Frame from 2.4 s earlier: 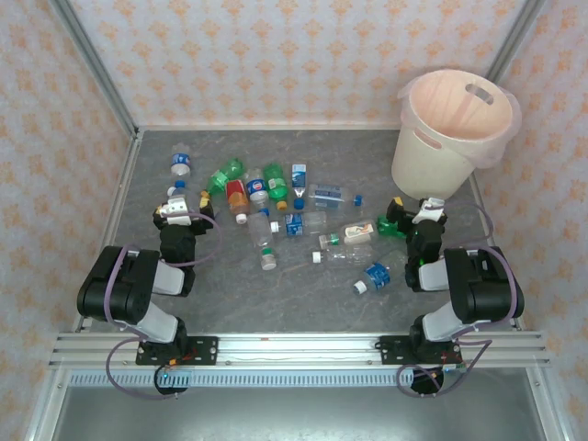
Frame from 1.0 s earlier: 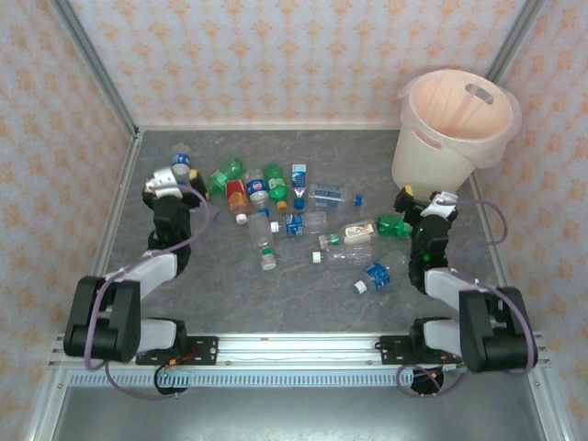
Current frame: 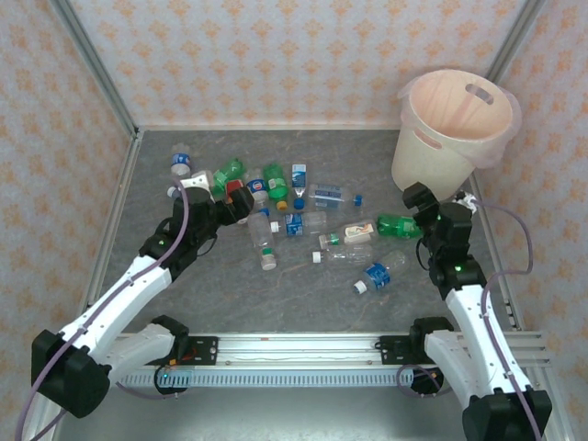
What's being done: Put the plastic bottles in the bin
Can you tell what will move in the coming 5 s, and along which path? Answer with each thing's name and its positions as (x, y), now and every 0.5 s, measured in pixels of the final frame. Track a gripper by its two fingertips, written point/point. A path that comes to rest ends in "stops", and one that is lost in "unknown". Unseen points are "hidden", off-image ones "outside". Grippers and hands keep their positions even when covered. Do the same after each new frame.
small clear bottle with blue label and white cap: (381, 273) (381, 273) (381, 273) (381, 273) (381, 273) (381, 275) (381, 275) (383, 274) (385, 274) (387, 273) (396, 246)
unlabelled clear bottle with white cap: (344, 255) (344, 255) (344, 255) (344, 255) (345, 258) (351, 266) (354, 270) stops
robot's left gripper: (217, 202)/(245, 191) (215, 208)/(242, 197) (223, 211)/(249, 206) (234, 213)/(261, 211) (245, 217)/(272, 216) (244, 216)/(272, 215) (246, 216)/(273, 214) (246, 212)/(274, 210) (249, 207)/(277, 205) (248, 206)/(277, 203) (252, 204)/(281, 201)
robot's right gripper: (415, 188)/(433, 212) (398, 216)/(417, 242) (390, 243)/(410, 271) (381, 257)/(399, 281) (373, 262)/(391, 283) (377, 265)/(392, 283) (377, 263)/(390, 279) (384, 248)/(397, 263) (389, 252)/(403, 266) (384, 262)/(397, 275) (384, 260)/(397, 273)

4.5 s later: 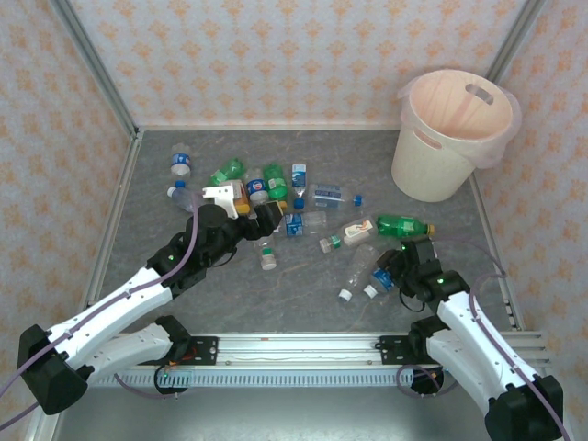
small clear bottle with blue label and white cap: (387, 273) (396, 246) (406, 219) (415, 192) (454, 124) (478, 96) (476, 102) hidden hidden hidden hidden
robot's left gripper: (248, 206)/(277, 203) (252, 204)/(281, 201) (260, 205)/(289, 204) (255, 201)/(285, 200) (248, 196)/(278, 196) (238, 196)/(267, 197) (232, 201)/(261, 201) (233, 201)/(263, 201) (245, 207)/(276, 208) (268, 210)/(299, 214) (281, 218)/(313, 224)
robot's right gripper: (384, 262)/(397, 275) (384, 260)/(397, 273) (392, 233)/(406, 247) (416, 175)/(432, 189) (452, 101)/(470, 118) (496, 81)/(510, 100) (480, 91)/(494, 108) (469, 86)/(494, 114) (462, 126)/(489, 156) (427, 188)/(452, 211) (387, 231)/(408, 251)

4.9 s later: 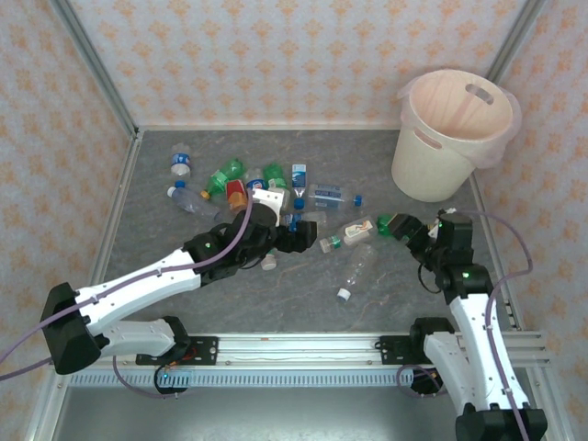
unlabelled clear bottle with white cap: (357, 272) (357, 272) (358, 272) (359, 273) (364, 272) (379, 237) (402, 190) (438, 124) (462, 82) hidden hidden
robot's left gripper: (280, 217)/(312, 223) (282, 216)/(314, 224) (275, 221)/(307, 230) (275, 220)/(307, 229) (275, 219)/(307, 229) (274, 209)/(308, 216) (240, 193)/(274, 191) (228, 199)/(261, 198) (226, 203)/(259, 204) (218, 208)/(251, 209) (220, 209)/(254, 211)
robot's right gripper: (395, 223)/(417, 243) (354, 255)/(376, 273) (347, 260)/(367, 279) (349, 260)/(367, 278) (354, 261)/(366, 272) (366, 236)/(379, 246) (393, 183)/(408, 195) (442, 106)/(460, 122) (472, 60)/(489, 76) (466, 76)/(482, 89) (456, 76)/(484, 97)

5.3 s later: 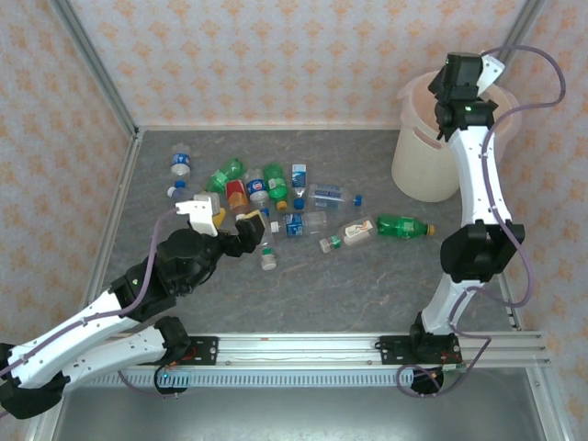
clear bottle with white label and green neck band: (349, 234) (349, 234) (349, 234) (349, 234) (349, 234) (349, 235) (349, 235) (350, 234) (353, 228) (367, 204) (393, 164)
robot's left gripper: (224, 210)/(258, 212) (234, 211)/(268, 214) (256, 213)/(289, 217) (274, 220)/(306, 226) (274, 220)/(306, 227) (269, 221)/(301, 228) (266, 223)/(298, 230) (263, 222)/(294, 230) (262, 222)/(294, 229) (250, 213)/(284, 216) (242, 208)/(275, 209)
robot's right gripper: (450, 81)/(481, 103) (447, 115)/(477, 140) (427, 163)/(452, 187) (400, 205)/(418, 229) (370, 218)/(387, 241) (355, 218)/(372, 239) (345, 216)/(363, 236) (348, 221)/(363, 235) (350, 211)/(364, 224) (366, 184)/(381, 196) (395, 144)/(413, 157)

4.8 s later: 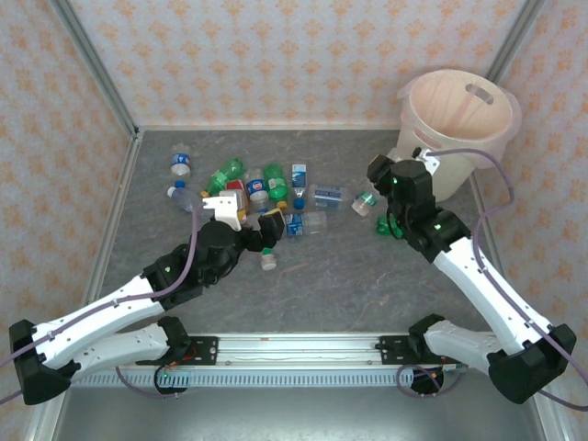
clear bottle with white label and green neck band: (381, 180) (411, 141) (455, 100) (474, 96) (465, 104) hidden hidden hidden hidden hidden hidden
robot's left gripper: (244, 209)/(277, 210) (240, 207)/(273, 209) (235, 205)/(268, 208) (228, 206)/(260, 209) (228, 206)/(260, 209) (236, 209)/(268, 213) (254, 214)/(285, 220) (255, 213)/(286, 220) stops
robot's right gripper: (381, 161)/(398, 173) (413, 118)/(432, 133) (465, 74)/(481, 93) (486, 72)/(499, 90) (485, 74)/(501, 96) (477, 81)/(500, 113) (452, 139)/(472, 169) (418, 195)/(432, 224) (409, 211)/(416, 235) (405, 218)/(412, 242) (402, 217)/(411, 240)

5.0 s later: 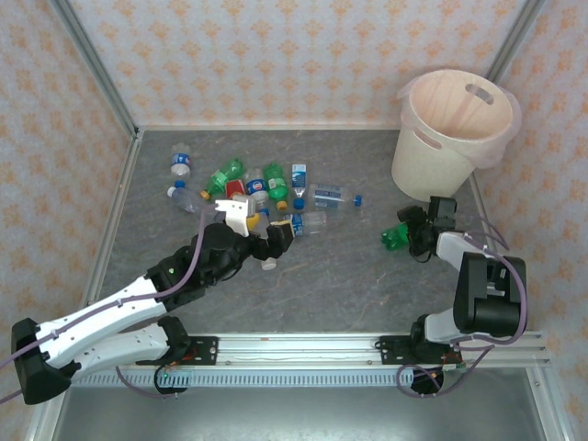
green bottle with yellow cap: (409, 231) (409, 232) (419, 213) (429, 189) (455, 144) (469, 119) (477, 104) hidden hidden hidden hidden
robot's left gripper: (258, 215)/(289, 222) (265, 214)/(296, 220) (278, 202)/(310, 205) (270, 191)/(303, 189) (253, 200)/(284, 201) (241, 207)/(272, 210) (233, 214)/(263, 219) (236, 216)/(268, 223) (241, 213)/(273, 217) (240, 221)/(269, 215) (239, 231)/(271, 223)
robot's right gripper: (401, 217)/(411, 240) (402, 221)/(411, 238) (414, 202)/(424, 218) (425, 176)/(437, 189) (450, 130)/(464, 145) (464, 90)/(478, 108) (474, 89)/(488, 106) (469, 85)/(491, 111) (460, 99)/(487, 128) (436, 128)/(458, 153) (385, 163)/(408, 180)

